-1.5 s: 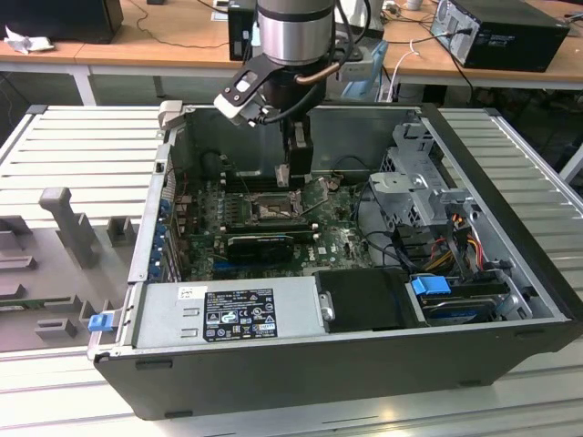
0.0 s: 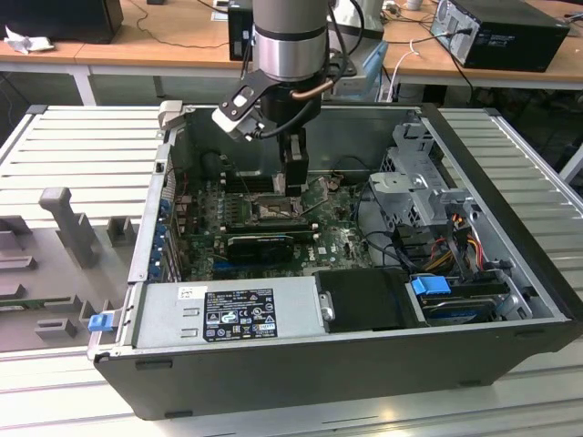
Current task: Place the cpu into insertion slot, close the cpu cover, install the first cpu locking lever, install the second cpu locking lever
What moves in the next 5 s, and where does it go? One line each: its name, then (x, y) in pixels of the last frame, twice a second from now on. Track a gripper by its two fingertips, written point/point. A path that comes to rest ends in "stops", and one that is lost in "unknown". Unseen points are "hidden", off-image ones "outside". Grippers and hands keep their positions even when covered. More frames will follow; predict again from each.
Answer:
silver CPU chip: (290, 184) (288, 187) (287, 189) (286, 192) (284, 195) (283, 196) (282, 196) (281, 197) (280, 198) stops
gripper: (293, 198)/(289, 178) (291, 204)/(287, 185) (290, 207)/(286, 187) (287, 208)/(283, 188) (286, 208)/(282, 189) (285, 209)/(282, 190) (284, 211)/(281, 191) (282, 212)/(279, 193) (281, 210)/(278, 191) (279, 212)/(277, 193) (276, 214)/(274, 196)

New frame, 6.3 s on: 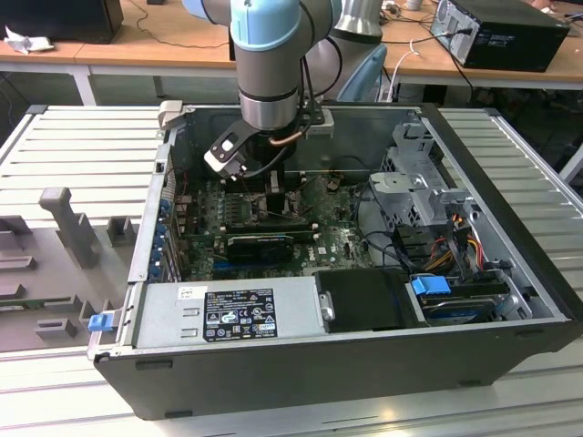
gripper: (275, 219)/(273, 201) (275, 219)/(273, 201) (275, 220)/(273, 198) (275, 217)/(273, 196) (275, 213)/(273, 195) (275, 208)/(274, 201) (274, 203)/(274, 203) (274, 202)/(274, 202) (274, 202)/(274, 201) (276, 201)/(276, 200) (280, 201)/(280, 201)

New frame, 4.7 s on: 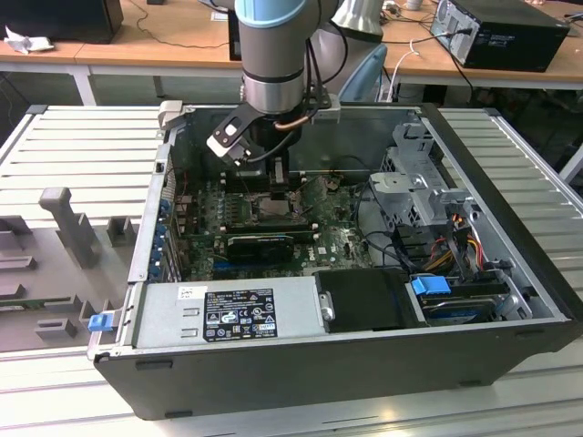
gripper: (277, 201)/(277, 200) (281, 201)/(281, 200) (281, 200)/(281, 200) (282, 194)/(282, 194) (282, 191)/(282, 191) (283, 188)/(283, 188) (283, 185)/(283, 185) (285, 182)/(285, 181) (295, 181)/(295, 181) (303, 181)/(303, 181) (312, 181)/(312, 180)

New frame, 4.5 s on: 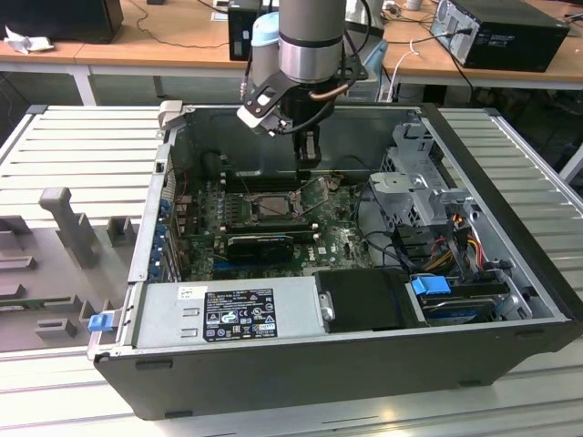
gripper: (303, 181)/(303, 181) (312, 181)/(312, 180) (321, 181)/(321, 180) (327, 180)/(327, 180) (330, 179)/(330, 179) (337, 182)/(337, 182) (339, 187)/(339, 187) (336, 191)/(336, 191) (334, 191)/(334, 191) (331, 191)/(331, 191) (328, 192)/(328, 191)

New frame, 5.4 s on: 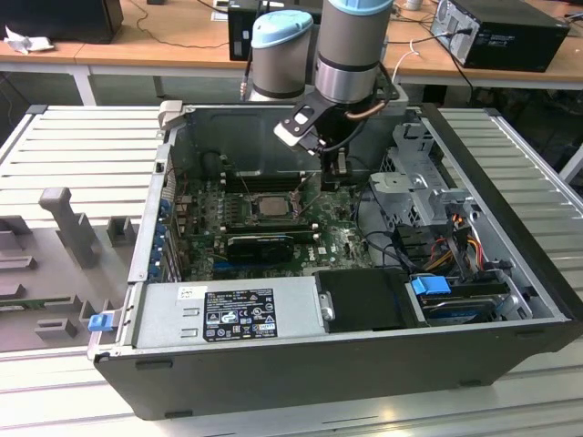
gripper: (326, 192)/(326, 191) (325, 192)/(325, 191) (324, 192)/(324, 191) (324, 192)/(324, 191) (322, 192)/(322, 192) (321, 192)/(321, 192) (320, 192)/(320, 192) (319, 192)/(319, 192) stops

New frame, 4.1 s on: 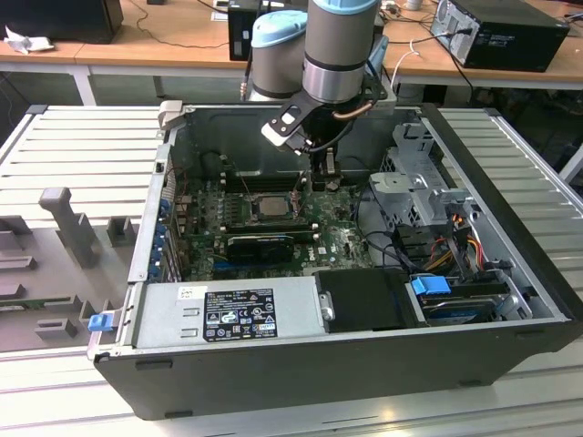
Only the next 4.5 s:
metal CPU socket cover: (301, 191) (300, 191) (299, 191) (299, 191) (297, 191) (296, 191) (293, 193) (285, 199) (276, 206) (276, 206)
gripper: (317, 192)/(317, 192) (316, 192)/(316, 192) (314, 192)/(314, 192) (313, 192)/(313, 192) (311, 192)/(311, 192) (308, 192)/(308, 192) (305, 192)/(305, 192) (301, 192)/(301, 192) (295, 197)/(295, 196) (280, 199)/(280, 198)

